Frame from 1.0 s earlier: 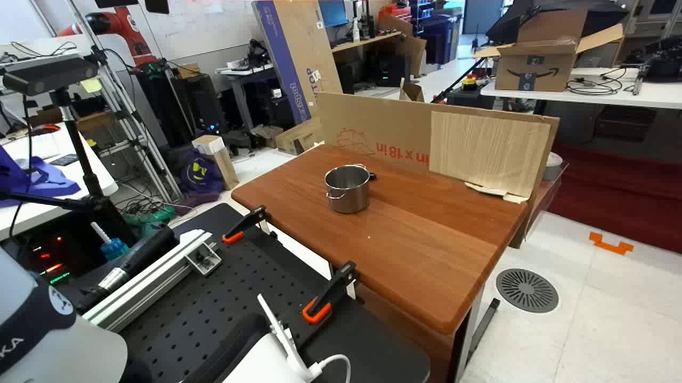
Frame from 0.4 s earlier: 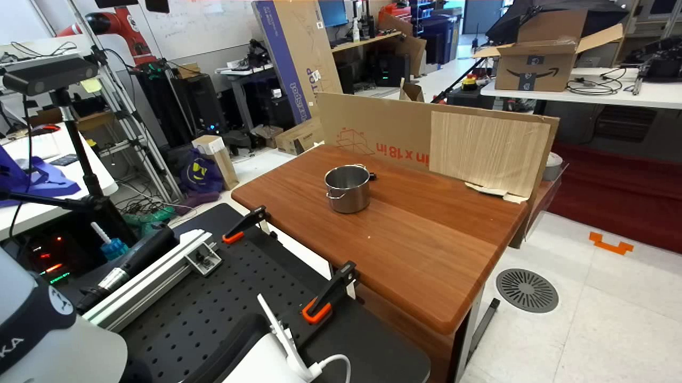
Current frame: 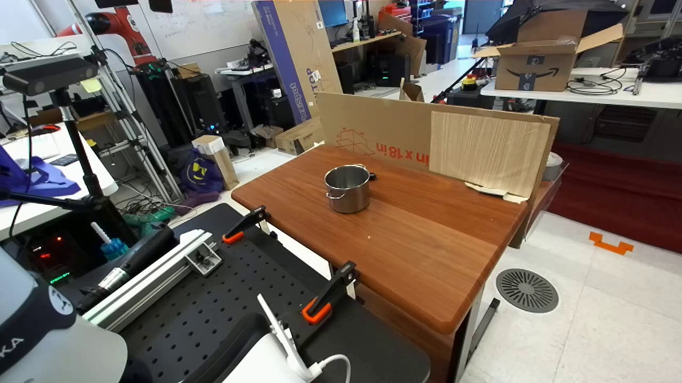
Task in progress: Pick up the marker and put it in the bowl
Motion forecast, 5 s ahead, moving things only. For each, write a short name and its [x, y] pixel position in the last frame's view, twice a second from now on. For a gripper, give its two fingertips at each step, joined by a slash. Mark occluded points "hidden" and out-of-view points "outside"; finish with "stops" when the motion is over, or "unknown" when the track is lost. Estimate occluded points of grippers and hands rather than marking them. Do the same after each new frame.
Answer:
gripper: outside/[162, 10] outside/[221, 12] [283, 23]/[279, 20] [330, 47]/[325, 38] [358, 84]/[354, 71] [371, 110]/[368, 96] [374, 144]/[372, 128] [371, 166]/[371, 150] [371, 175]/[371, 160] [373, 177]/[373, 161] [375, 181]/[376, 168]

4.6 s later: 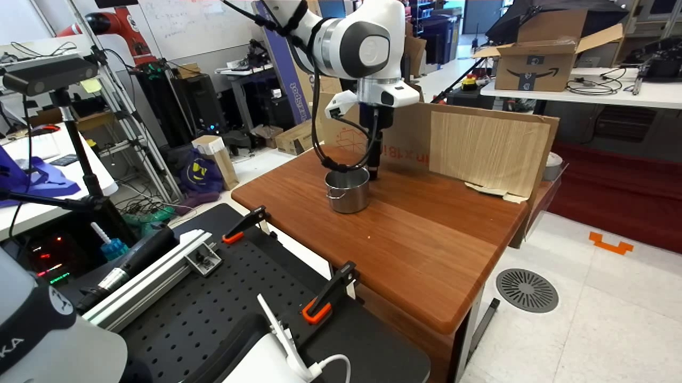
black and white marker: [352, 180] [353, 179] [354, 179] [355, 176] [356, 160] [357, 145] [355, 148] [360, 156] [364, 167] [360, 173] [358, 178]
gripper: [373, 178]/[374, 163] [375, 182]/[376, 170] [378, 176]/[378, 173] [378, 175]/[378, 173] [384, 155]/[384, 152] [385, 138]/[385, 136] [382, 142]/[382, 140] [392, 145]/[393, 143] [393, 152]/[394, 150] [384, 160]/[385, 157] [387, 161]/[388, 156]

